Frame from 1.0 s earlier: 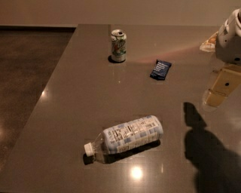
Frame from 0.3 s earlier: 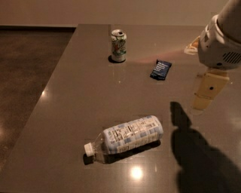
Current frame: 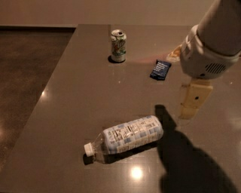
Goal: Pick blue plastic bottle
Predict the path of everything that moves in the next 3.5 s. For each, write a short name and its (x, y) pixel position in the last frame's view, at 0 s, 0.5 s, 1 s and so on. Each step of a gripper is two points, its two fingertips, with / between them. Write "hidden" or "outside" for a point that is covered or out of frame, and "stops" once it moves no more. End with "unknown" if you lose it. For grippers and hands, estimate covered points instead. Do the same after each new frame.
plastic bottle with blue label: (127, 138) (127, 138) (127, 138) (127, 138) (125, 135) (127, 126) (136, 109) (143, 88)
robot gripper: (183, 122)/(168, 59) (169, 136)/(145, 73) (158, 146)/(129, 84) (157, 152)/(124, 96) (153, 145)/(131, 105) (152, 131)/(142, 107) (161, 114)/(154, 91) (171, 98)/(165, 74)

